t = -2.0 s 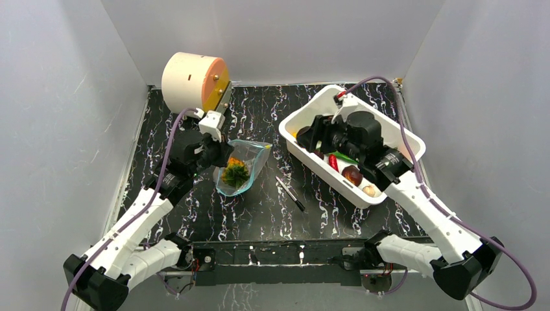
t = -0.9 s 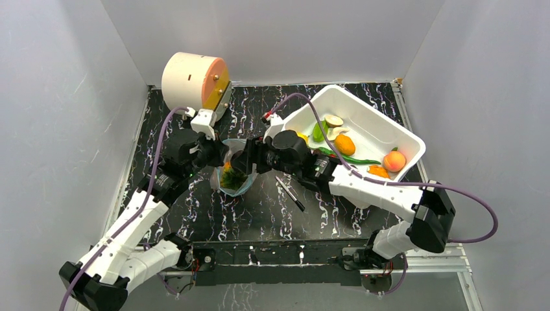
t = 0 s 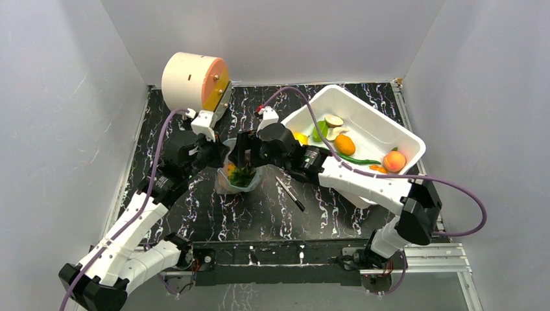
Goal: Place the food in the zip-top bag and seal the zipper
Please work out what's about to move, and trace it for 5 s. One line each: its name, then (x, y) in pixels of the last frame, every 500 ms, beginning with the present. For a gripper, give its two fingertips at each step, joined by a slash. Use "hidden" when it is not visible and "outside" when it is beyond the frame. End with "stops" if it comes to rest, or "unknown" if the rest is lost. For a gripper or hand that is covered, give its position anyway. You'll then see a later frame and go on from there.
toy pineapple: (236, 176) (235, 176) (236, 175) (233, 176) (230, 172) (224, 176) (222, 179) (222, 179) (224, 178) (229, 178) (233, 179)
oval orange fruit: (345, 145) (345, 145) (345, 145) (345, 145) (345, 145) (345, 146) (346, 146) (348, 142) (348, 135) (297, 140) (258, 149)
robot's left gripper: (229, 147)/(229, 147) (229, 148)/(229, 148) (227, 152)/(227, 152) (225, 151)/(225, 151) (222, 141)/(222, 141) (216, 145)/(216, 145) (217, 149)/(217, 149) (218, 149)/(218, 149) (222, 148)/(222, 148) (229, 148)/(229, 148) (234, 148)/(234, 148)
robot's right gripper: (230, 156)/(248, 152) (260, 144)/(277, 139) (317, 123)/(334, 122) (341, 130)/(359, 131) (337, 139)/(357, 138) (336, 144)/(354, 142) (339, 143)/(353, 141) (340, 139)/(354, 138) (340, 128)/(354, 129) (316, 123)/(331, 122) (260, 153)/(271, 146)

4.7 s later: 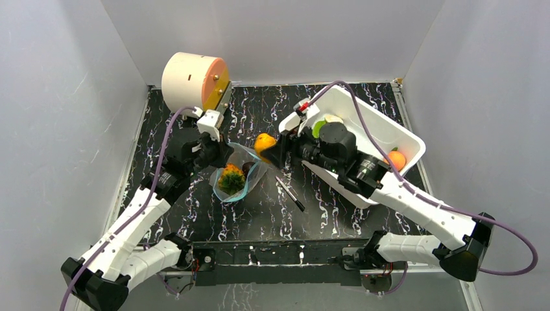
clear zip-top bag: (238, 172) (239, 172) (237, 171) (229, 165) (232, 169) (236, 169) (238, 173) stops
dark purple plum: (248, 168) hidden hidden hidden hidden (238, 163) (239, 163) stops
oval orange fruit: (266, 145) (252, 153) (239, 159) (231, 157) (244, 163) (248, 166) (249, 167) stops
robot's left gripper: (233, 148)/(233, 148) (237, 149)/(237, 149) (233, 149)/(233, 149) (222, 143)/(222, 143) (221, 148)/(221, 148) (225, 150)/(225, 150) (228, 156)/(228, 156) stops
robot's right gripper: (262, 151)/(273, 144) (241, 166)/(250, 157) (237, 167)/(246, 157) (222, 159)/(237, 147) (248, 154)/(261, 145) (303, 122)/(314, 117) (331, 118)/(339, 115) (332, 131)/(337, 126) (329, 124)/(333, 118) stops

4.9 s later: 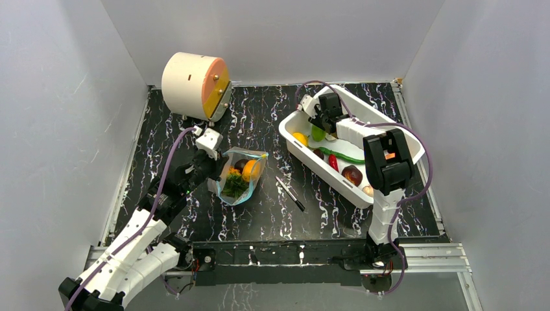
clear zip-top bag: (238, 174) (238, 174) (238, 174) (238, 174) (240, 173) (247, 167) (240, 169) (237, 166) (234, 165) (234, 171) (237, 174)
dark purple plum: (242, 166) (242, 166) (242, 166) (242, 166) (246, 165) (253, 164) hidden hidden hidden hidden (241, 162)
oval orange fruit: (251, 170) (251, 170) (251, 170) (251, 171) (255, 171) (263, 169) (256, 171) (252, 164) (246, 157) (248, 164) (250, 166)
brown halved fruit with pale face: hidden hidden hidden hidden (302, 118) (267, 148) (242, 162) (238, 161) (234, 158) (235, 158) (237, 161)
robot's left gripper: (228, 156)/(228, 156) (228, 156)/(228, 156) (226, 155)/(226, 155) (229, 156)/(229, 156) (234, 152)/(234, 152) (238, 145)/(238, 145) (234, 145)/(234, 145) (230, 142)/(230, 142) (224, 145)/(224, 145) (227, 150)/(227, 150) (232, 158)/(232, 158)
robot's right gripper: (328, 122)/(332, 116) (329, 120)/(329, 120) (332, 115)/(332, 115) (325, 112)/(325, 112) (304, 125)/(304, 125) (271, 152)/(271, 152) (248, 164)/(248, 164) (248, 166)/(248, 165) (244, 164)/(249, 155) (258, 143)/(266, 136) (314, 110)/(327, 107)

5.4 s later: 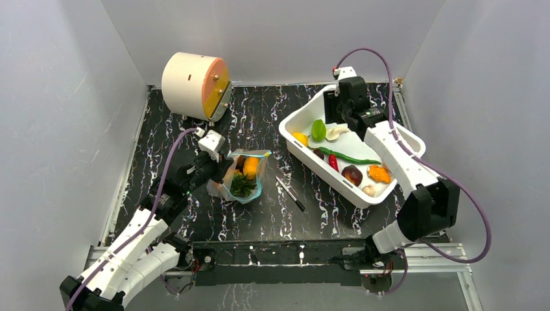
green starfruit: (318, 131) (318, 131) (318, 131) (318, 130) (318, 129) (324, 127) (330, 125) (338, 125) (318, 135) (284, 154) (259, 170)
robot's left gripper: (233, 159)/(233, 159) (235, 160)/(235, 160) (234, 160)/(234, 160) (234, 160)/(234, 160) (233, 160)/(233, 160) (233, 160)/(233, 160) (233, 160)/(233, 160) (233, 161)/(233, 161) (235, 156)/(235, 156) (237, 147)/(237, 147) (237, 143)/(237, 143)
robot's right gripper: (328, 114)/(341, 112) (330, 119)/(340, 120) (323, 116)/(329, 120) (321, 123)/(326, 126) (321, 124)/(322, 124) (322, 122)/(322, 122) (328, 117)/(328, 117) (336, 118)/(336, 118) (337, 121)/(337, 121) (304, 136)/(304, 136) (274, 151)/(274, 151)

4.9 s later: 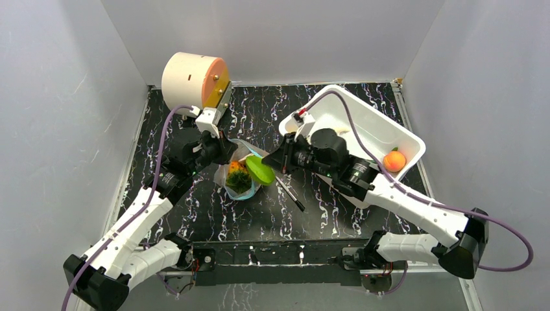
clear zip-top bag: (242, 169) (242, 169) (243, 169) (243, 170) (242, 173) (243, 176) stops
toy pineapple: (238, 176) (240, 178) (240, 178) (240, 180) (238, 183) (239, 185) stops
green starfruit: (260, 170) (252, 168) (249, 166) (246, 167) (244, 170) (247, 172) (251, 175) stops
robot's left gripper: (237, 144)/(237, 144) (236, 145)/(236, 145) (239, 145)/(239, 145) (238, 146)/(238, 146) (236, 150)/(236, 150) (239, 159)/(239, 159) stops
robot's right gripper: (263, 160)/(263, 160) (254, 157)/(254, 157) (249, 151)/(249, 151) (239, 159)/(250, 157) (255, 145)/(268, 138) (301, 121)/(315, 114) (324, 118)/(337, 118) (331, 118)/(342, 124) (331, 121)/(340, 128) (332, 126)/(341, 133) (334, 129)/(338, 133)

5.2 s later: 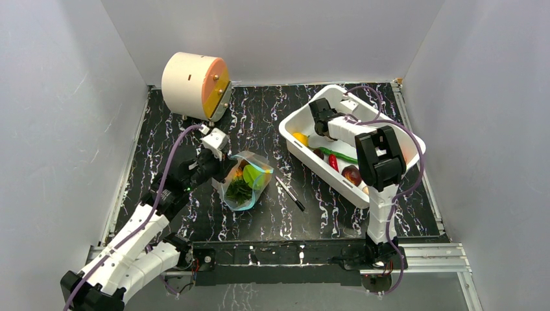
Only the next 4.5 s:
clear zip-top bag: (243, 180) (242, 179) (242, 177) (242, 172) (240, 166) (239, 167) (237, 167) (236, 168) (238, 170) (239, 171)
toy pineapple: (238, 187) (236, 185) (236, 184) (238, 180) (236, 174) (237, 176) (235, 176) (235, 177) (236, 179) (238, 181)
oval orange fruit: (261, 177) (260, 177) (260, 176) (261, 171) (259, 165) hidden hidden hidden hidden hidden
brown halved fruit with pale face: (246, 166) (244, 166) (243, 163) (243, 159) (242, 153) (242, 154) (241, 154) (240, 155) (242, 157) (244, 159)
white mushroom: (336, 132) (334, 127) (326, 121) (306, 131) (269, 153) (247, 165) (241, 164) (242, 163) (243, 166) (245, 169)
robot's left gripper: (237, 160)/(237, 160) (235, 157)/(235, 157) (236, 155)/(236, 155) (238, 150)/(238, 150) (235, 141)/(235, 141) (234, 140)/(234, 140) (235, 142)/(235, 142) (235, 145)/(235, 145) stops
robot's right gripper: (335, 131)/(337, 132) (336, 127)/(339, 128) (331, 113)/(333, 114) (318, 120)/(320, 121) (276, 145)/(278, 145) (244, 166)/(246, 166) (239, 166)/(242, 166) (238, 158)/(247, 158) (246, 157)/(257, 156) (254, 182)/(262, 182)

